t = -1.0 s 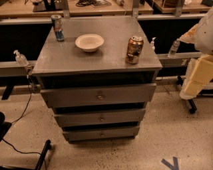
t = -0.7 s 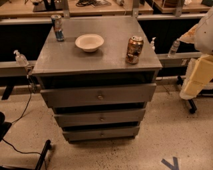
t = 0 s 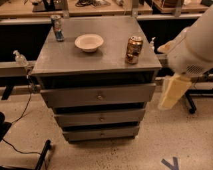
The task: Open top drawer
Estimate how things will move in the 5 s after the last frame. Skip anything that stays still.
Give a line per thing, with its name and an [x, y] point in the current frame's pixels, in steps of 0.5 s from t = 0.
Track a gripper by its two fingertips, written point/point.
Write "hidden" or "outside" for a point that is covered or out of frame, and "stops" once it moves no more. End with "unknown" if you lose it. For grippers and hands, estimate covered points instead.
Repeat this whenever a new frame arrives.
grey wooden drawer with knob: [99, 93] [99, 93] [99, 93] [99, 93] [99, 93] [99, 93] [99, 93] [99, 93] [99, 94] [99, 97] [99, 100]
robot gripper with yellow fingers: [158, 49]/[161, 108] [146, 55]/[149, 110] [134, 60]/[138, 112] [125, 79]/[133, 128] [116, 88]/[124, 131] [109, 85]/[115, 124] [107, 76]/[110, 112] [105, 81]/[107, 108] [104, 84]/[106, 108] [105, 93]/[111, 118] [110, 102]/[117, 128]

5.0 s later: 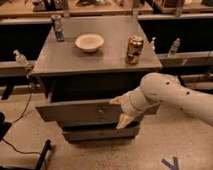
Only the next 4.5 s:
grey wooden drawer with knob: [99, 100] [99, 100] [99, 100] [99, 100] [99, 100] [99, 101] [100, 102] [100, 108] [100, 110] [100, 110]
robot gripper with yellow fingers: [110, 102]/[117, 128] [112, 104]/[122, 132] [114, 94]/[125, 128] [106, 95]/[117, 125] [100, 98]/[110, 127] [98, 99]/[107, 128] [100, 103]/[108, 128] [106, 109]/[112, 131] [111, 102]/[119, 135] [120, 89]/[125, 135]

